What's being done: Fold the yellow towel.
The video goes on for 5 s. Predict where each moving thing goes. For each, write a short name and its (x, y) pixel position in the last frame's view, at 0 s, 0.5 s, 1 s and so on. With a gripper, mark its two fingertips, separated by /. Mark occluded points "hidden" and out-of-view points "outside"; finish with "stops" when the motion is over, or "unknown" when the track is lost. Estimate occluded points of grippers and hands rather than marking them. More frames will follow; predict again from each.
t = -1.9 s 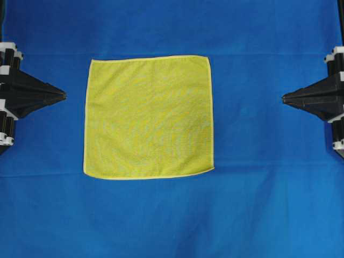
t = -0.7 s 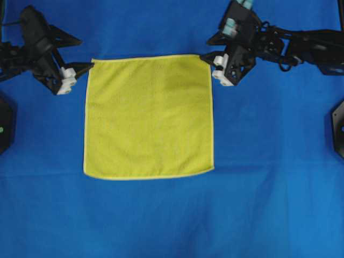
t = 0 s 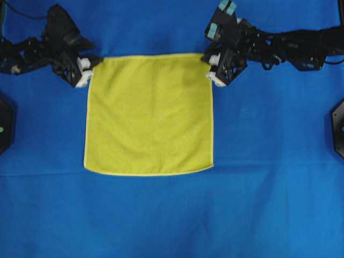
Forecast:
yellow towel: (150, 114) (149, 112) (148, 116) (147, 121) (147, 130) (146, 137) (147, 140) (147, 140) (147, 140) (147, 139) (149, 137)
robot's left gripper: (91, 47)/(101, 62) (96, 52)/(98, 56) (98, 41)/(101, 45) (100, 75)/(101, 79) (94, 139)/(94, 143) (91, 160)/(90, 164) (94, 146)/(90, 179) (99, 110)/(100, 140) (95, 95)/(99, 122) (94, 103)/(96, 111) (95, 107)/(95, 111)
robot's right gripper: (199, 63)/(208, 46) (203, 59)/(208, 50) (205, 53)/(210, 44) (202, 78)/(205, 69) (203, 138)/(205, 128) (203, 158)/(205, 148) (201, 178)/(203, 149) (197, 134)/(203, 107) (200, 126)/(208, 101) (202, 122)/(208, 106) (204, 118)/(207, 109)

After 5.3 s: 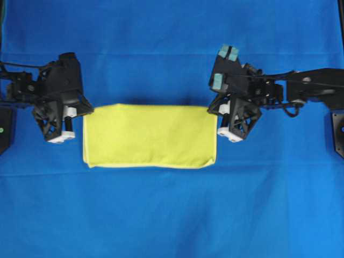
yellow towel: (150, 136) (152, 111) (164, 110) (174, 100) (186, 102) (214, 103) (213, 109) (204, 113) (192, 115) (186, 114) (184, 112)
robot's left gripper: (95, 108)/(95, 113) (82, 103)/(83, 108) (98, 130)/(97, 135) (153, 168)/(152, 174) (187, 178)/(185, 184) (234, 181)/(233, 187) (216, 178)/(215, 184) (180, 182)/(179, 187) (179, 179)/(177, 189) (183, 168)/(176, 201) (163, 142)/(157, 176)
robot's right gripper: (207, 113)/(210, 104) (214, 109)/(217, 98) (212, 73)/(216, 63) (191, 32)/(196, 22) (182, 27)/(187, 17) (231, 29)/(237, 19) (226, 40)/(231, 30) (185, 47)/(188, 38) (183, 49)/(187, 39) (178, 61)/(187, 32) (198, 64)/(208, 33)

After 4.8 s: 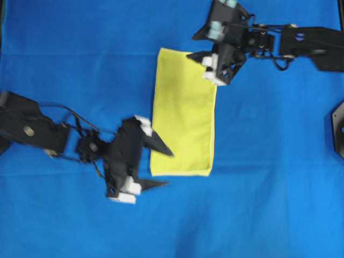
yellow towel: (184, 112) (184, 112) (184, 112) (184, 112) (184, 112) (184, 112) (184, 112) (184, 113) (185, 114) (186, 116) (185, 132)
robot's left gripper: (177, 155)/(171, 189) (135, 111)/(132, 146) (110, 89)/(109, 122) (124, 72)/(127, 104) (153, 40)/(164, 66) (159, 42)/(171, 64) (161, 47)/(165, 55) (163, 49)/(165, 52) (164, 45)/(166, 49) (167, 67)/(169, 71) (159, 112)/(159, 117)
robot's right gripper: (183, 61)/(193, 31) (234, 75)/(244, 42) (251, 91)/(259, 60) (245, 75)/(255, 45) (221, 57)/(235, 33) (206, 64)/(219, 41) (206, 62)/(214, 48) (209, 61)/(214, 53) (211, 53)/(216, 44) (212, 68)/(216, 58) (214, 117)/(217, 106)

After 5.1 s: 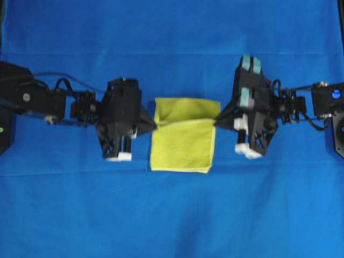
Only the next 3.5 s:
robot's left gripper: (158, 124)/(157, 129) (151, 152)/(150, 157) (153, 159)/(152, 164) (158, 148)/(153, 177) (144, 140)/(138, 171) (97, 118)/(89, 152) (60, 101)/(55, 133) (56, 101)/(51, 132)
robot's right gripper: (214, 127)/(217, 115) (211, 150)/(212, 138) (208, 159)/(210, 147) (203, 176)/(206, 146) (210, 171)/(211, 137) (264, 140)/(262, 101) (292, 122)/(292, 87) (290, 121)/(291, 87)

